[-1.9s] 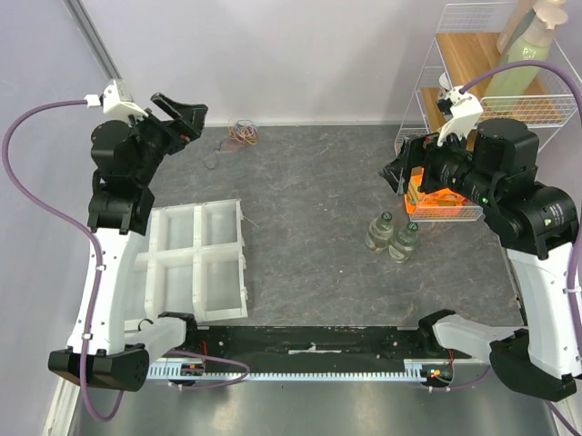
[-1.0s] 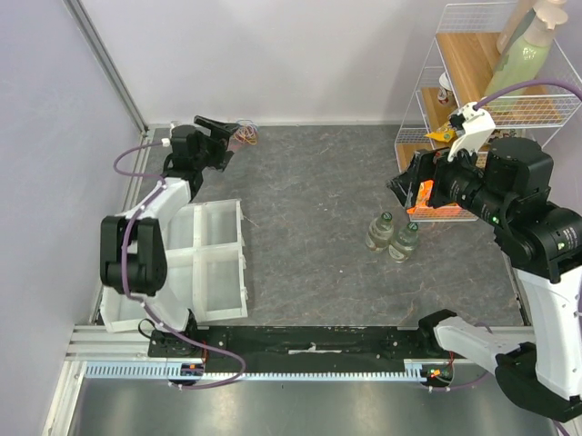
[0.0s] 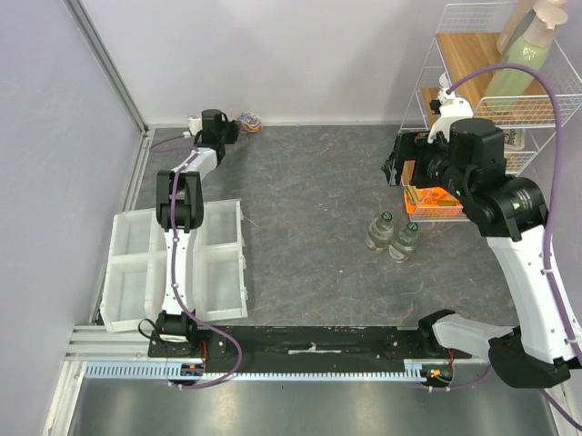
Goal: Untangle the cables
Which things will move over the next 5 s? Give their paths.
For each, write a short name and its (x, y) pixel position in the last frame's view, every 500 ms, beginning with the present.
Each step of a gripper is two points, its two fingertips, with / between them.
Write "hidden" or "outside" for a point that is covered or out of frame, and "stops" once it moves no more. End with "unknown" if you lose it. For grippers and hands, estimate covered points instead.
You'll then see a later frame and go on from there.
dark purple cable: (246, 123) (263, 163) (302, 230) (308, 260) (305, 248) (304, 247) (304, 248) (305, 244) (309, 239) (312, 239) (314, 239)
yellow cable: (250, 124) (269, 169) (302, 237) (311, 271) (308, 271) (309, 272) (311, 272) (314, 264) (328, 261) (332, 261) (336, 261)
blue cable: (249, 121) (270, 165) (306, 235) (311, 267) (309, 269) (311, 270) (312, 270) (312, 263) (329, 262) (333, 262) (336, 262)
pink cable: (247, 124) (267, 170) (300, 235) (300, 269) (298, 268) (299, 270) (302, 269) (303, 265) (317, 268) (322, 267) (327, 266)
white cable: (250, 120) (272, 170) (309, 245) (312, 271) (311, 271) (312, 273) (313, 272) (310, 262) (326, 260) (330, 260) (334, 261)
orange cable: (250, 124) (268, 170) (303, 239) (307, 267) (304, 266) (305, 268) (306, 268) (307, 261) (322, 260) (326, 259) (330, 259)
robot's left gripper: (239, 124)/(239, 124) (264, 154)/(264, 154) (299, 228)/(299, 228) (292, 256)/(307, 257) (282, 257)/(294, 254) (291, 261)/(297, 260) (296, 261)/(296, 261) (282, 247)/(282, 247) (252, 170)/(252, 170) (282, 209)/(297, 208) (296, 268)/(315, 266)
robot's right gripper: (386, 164)/(421, 162) (369, 200)/(400, 195) (338, 228)/(365, 218) (316, 257)/(341, 245) (313, 271)/(330, 260) (307, 273)/(323, 262) (308, 274)/(321, 264) (321, 262)/(321, 262) (340, 263)/(341, 262) (337, 261)/(339, 259) (333, 259)/(342, 255)

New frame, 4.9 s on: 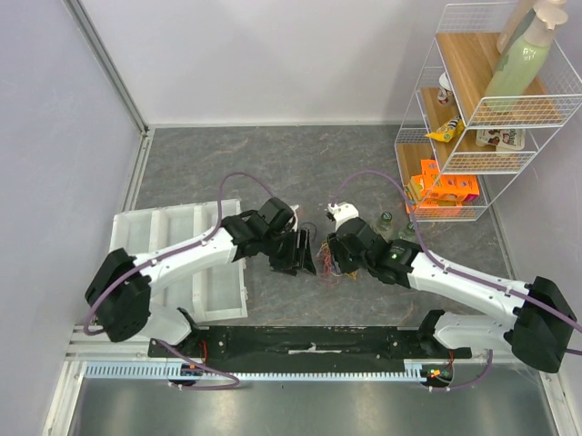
dark purple cable: (314, 239) (319, 239) (324, 238) (323, 232) (310, 203) (308, 175) (308, 150) (311, 133) (305, 111) (294, 117) (262, 121)
yellow cable: (336, 261) (336, 260) (336, 259) (332, 256) (308, 238) (305, 233) (301, 229) (299, 232) (298, 234) (303, 236) (306, 239)
blue cable: (336, 262) (337, 261) (337, 261) (334, 257) (313, 238) (307, 226) (299, 213) (295, 202) (295, 202) (309, 234) (295, 242)
pink cable: (327, 266) (327, 265) (327, 264) (325, 263) (313, 258) (315, 258) (313, 259) (305, 261) (293, 263) (296, 253) (294, 249)
white cable: (334, 261) (334, 260) (335, 260) (331, 257) (309, 240) (308, 237) (309, 237) (310, 241) (308, 243) stops
orange cable: (330, 259) (331, 257) (331, 256) (328, 254) (308, 244) (305, 239) stops
robot's left gripper: (297, 272)/(314, 272) (311, 242)/(330, 236) (323, 241)/(331, 236) (324, 231)/(324, 231) (313, 190)/(313, 190) (312, 153)/(312, 153) (313, 131)/(313, 131) (320, 110)/(320, 110) (313, 83)/(313, 83) (285, 45)/(285, 45) (213, 4)/(213, 4)
robot's right gripper: (333, 260)/(341, 256) (334, 260)/(348, 255) (339, 258)/(353, 253) (336, 261)/(359, 252) (337, 256)/(346, 252) (320, 243)/(338, 233) (306, 223)/(323, 213) (295, 219)/(301, 215) (302, 216)/(302, 216) (314, 245)/(317, 244) (322, 252)/(327, 250)

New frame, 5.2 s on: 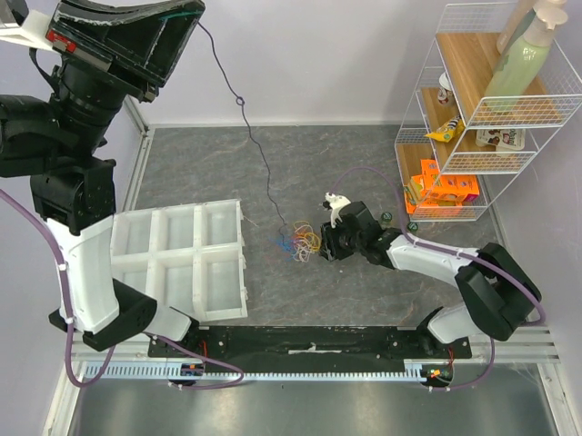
dark purple cable: (246, 123) (252, 127) (256, 126) (271, 134) (289, 145) (301, 157) (301, 169) (297, 185) (263, 234) (206, 162) (162, 140)
yellow cable: (307, 240) (308, 243) (308, 244) (299, 250) (287, 258) (279, 263) stops
blue cable: (287, 244) (286, 248) (285, 249) (293, 252) (305, 254) (312, 255) stops
pink cable: (293, 247) (293, 249) (293, 250) (301, 255) (312, 262) (318, 266) stops
white cable: (303, 246) (302, 247) (302, 248) (291, 243) (277, 237) (268, 233) stops
orange cable: (301, 240) (301, 241) (302, 241) (293, 240) (282, 239) (275, 239) stops
robot's left gripper: outside outside (217, 1)/(217, 1) (244, 62)/(244, 62) (255, 93)/(255, 93) (309, 168)/(309, 168) (312, 175)/(316, 177) (299, 168)/(299, 168) (259, 170)/(259, 170) (211, 105)/(211, 105) (118, 55)/(118, 55)
robot's right gripper: (320, 253)/(328, 249) (298, 221)/(312, 204) (273, 231)/(283, 217) (291, 127)/(291, 127) (304, 180)/(304, 180) (310, 154)/(310, 154) (307, 157)/(307, 157) (306, 161)/(307, 161) (301, 170)/(316, 164) (305, 208)/(320, 202) (306, 216)/(322, 210)

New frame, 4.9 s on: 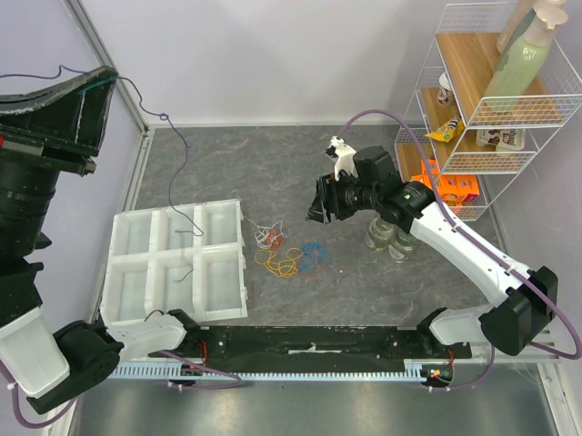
dark purple cable: (156, 138) (207, 156) (205, 163) (213, 196) (224, 220) (223, 223) stops
robot's left gripper: (117, 62)/(117, 62) (177, 54)/(177, 54) (172, 51)/(172, 51) (205, 140)/(205, 140) (212, 204)/(212, 204) (217, 218)/(217, 218) (199, 220)/(199, 220) (213, 219)/(213, 219) (224, 218)/(224, 218) (232, 234)/(232, 234) (224, 223)/(245, 214)
robot's right gripper: (306, 216)/(322, 210) (307, 219)/(322, 212) (307, 219)/(322, 212) (307, 219)/(322, 212) (311, 224)/(326, 218) (314, 224)/(329, 217) (313, 226)/(328, 220) (315, 227)/(330, 220) (321, 226)/(337, 220) stops

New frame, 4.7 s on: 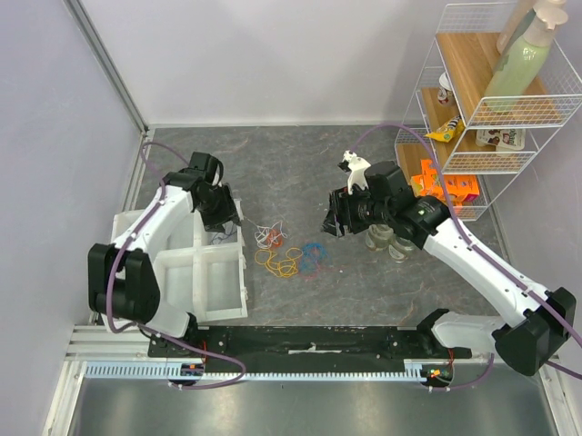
yellow cable: (278, 263) (278, 263) (278, 263) (278, 263) (279, 260) (282, 246) (291, 224) (300, 194) (305, 175) (303, 164) (294, 143)
blue cable: (312, 255) (312, 255) (312, 255) (311, 255) (314, 250) (314, 250) (297, 245) (308, 215) (319, 191) (329, 172) (348, 152)
robot's left gripper: (226, 230)/(240, 225) (246, 213)/(264, 205) (278, 236)/(296, 234) (277, 269)/(294, 271) (287, 272)/(287, 272) (292, 248)/(292, 248) (289, 229)/(289, 229) (298, 194)/(298, 194) (304, 180)/(304, 180) (304, 171)/(304, 171) (278, 149)/(278, 149)
robot's right gripper: (322, 228)/(338, 221) (313, 237)/(329, 231) (313, 269)/(328, 263) (310, 263)/(327, 260) (330, 258)/(330, 258) (346, 245)/(346, 245) (311, 245)/(326, 236) (305, 231)/(319, 224) (305, 201)/(320, 196) (318, 178)/(325, 176) (351, 154)/(351, 154)

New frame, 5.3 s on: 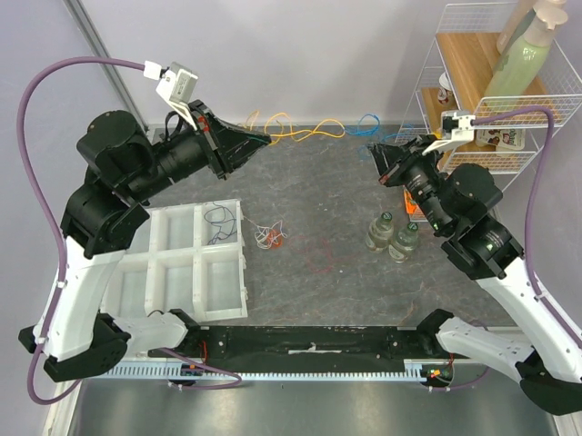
yellow cable: (292, 128) (276, 115) (243, 101) (193, 102) (194, 167) (218, 265) (221, 284) (225, 284) stops
blue cable: (369, 133) (398, 115) (462, 105) (514, 103) (487, 103) (427, 102) (429, 108) (436, 112) (428, 118) (348, 133) (293, 178)
robot's left gripper: (269, 135)/(269, 135) (242, 121)/(242, 121) (238, 120)/(238, 120) (194, 112)/(194, 112) (200, 181)/(200, 181) (228, 262)/(228, 262) (226, 278)/(226, 278) (231, 266)/(231, 266) (222, 274)/(230, 253) (228, 242)/(233, 218) (247, 180)/(257, 172)
robot's right gripper: (372, 140)/(372, 140) (425, 121)/(425, 121) (458, 113)/(458, 113) (528, 115)/(528, 115) (484, 109)/(484, 109) (422, 110)/(422, 110) (428, 114)/(428, 114) (443, 123)/(443, 123) (430, 125)/(430, 125) (351, 132)/(351, 132) (297, 182)/(297, 182)

